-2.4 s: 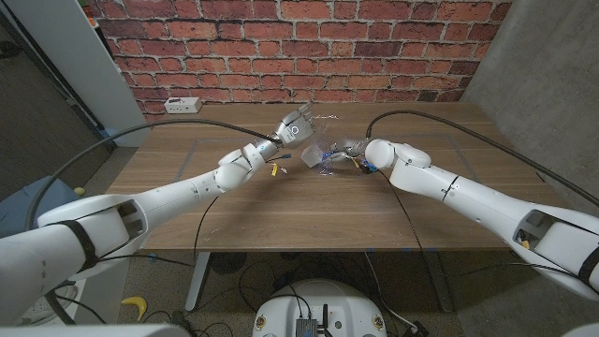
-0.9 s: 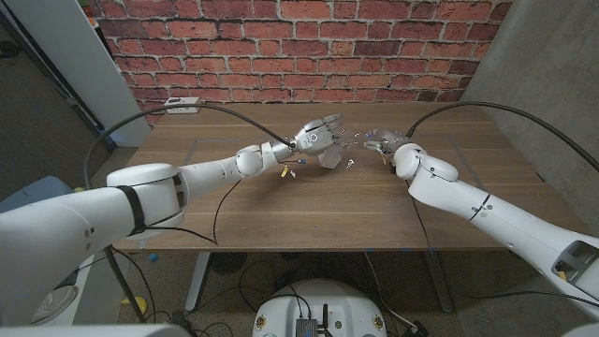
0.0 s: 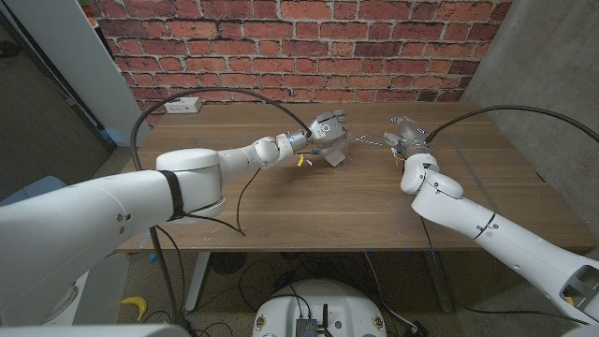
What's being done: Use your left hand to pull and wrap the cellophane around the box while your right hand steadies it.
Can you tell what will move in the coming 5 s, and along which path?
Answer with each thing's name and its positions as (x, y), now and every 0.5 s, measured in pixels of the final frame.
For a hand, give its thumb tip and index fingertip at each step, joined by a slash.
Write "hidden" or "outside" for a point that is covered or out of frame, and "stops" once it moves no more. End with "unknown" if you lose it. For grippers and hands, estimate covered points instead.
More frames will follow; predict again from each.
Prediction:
small white box: (334, 154) (338, 154) (342, 154) (348, 159) (351, 161) (351, 162) (351, 162) (351, 162) (353, 160) (355, 157) (356, 154)
clear cellophane sheet: (351, 147) (353, 147) (354, 147) (360, 151) (366, 155) stops
left robot hand: (344, 135)/(346, 116) (347, 137)/(353, 122) (350, 140)/(359, 130) (357, 142)/(366, 122) (362, 143)/(373, 111) (363, 147)/(373, 113) (363, 147)/(373, 115) (363, 148)/(373, 117) (363, 146)/(373, 116) (362, 141)/(370, 113) (361, 132)/(360, 112)
right robot hand: (385, 136)/(392, 120) (386, 134)/(395, 119) (388, 133)/(397, 117) (388, 134)/(395, 118) (388, 134)/(387, 120) (385, 134)/(377, 127) (380, 139)/(372, 138) (374, 145)/(366, 149) (372, 148)/(365, 156) stops

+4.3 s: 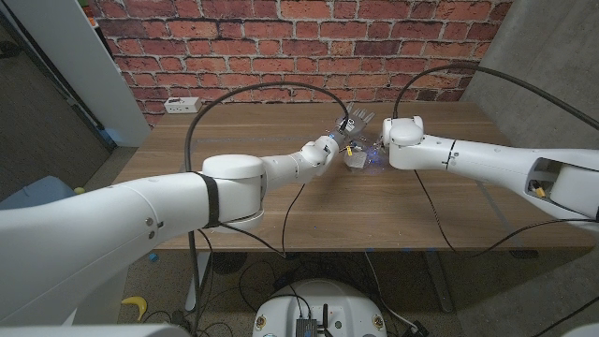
small white box: (355, 158) (355, 155) (356, 152) (357, 150) (357, 150) (356, 150) (356, 150) (355, 149) (354, 147) (352, 147) (348, 146)
clear cellophane sheet: (367, 156) (367, 155) (368, 153) (368, 152) (368, 152) (367, 147) stops
left robot hand: (363, 144)/(373, 114) (361, 136)/(364, 112) (360, 127)/(355, 111) (360, 126)/(353, 114) (365, 136)/(363, 123) (361, 141)/(363, 131) (359, 140)/(362, 130) (360, 140)/(363, 131) (366, 137)/(371, 121) (371, 127)/(371, 104) (364, 119)/(360, 93)
right robot hand: (373, 150)/(367, 158) (374, 150)/(369, 157) (375, 150)/(370, 156) (376, 149)/(371, 155) (375, 148)/(370, 155) (375, 148)/(370, 154) (375, 147)/(369, 153) (375, 146)/(368, 151) (376, 146)/(368, 150) (377, 145)/(370, 145) (375, 139)/(376, 127)

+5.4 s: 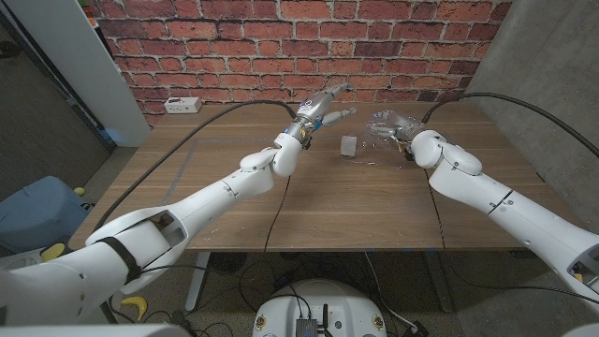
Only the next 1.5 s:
left robot hand: (356, 110)/(349, 85) (335, 103)/(326, 80) (315, 97)/(304, 76) (303, 95)/(290, 75)
right robot hand: (370, 129)/(374, 115) (374, 114)/(380, 105) (381, 101)/(386, 95) (389, 95)/(391, 90)

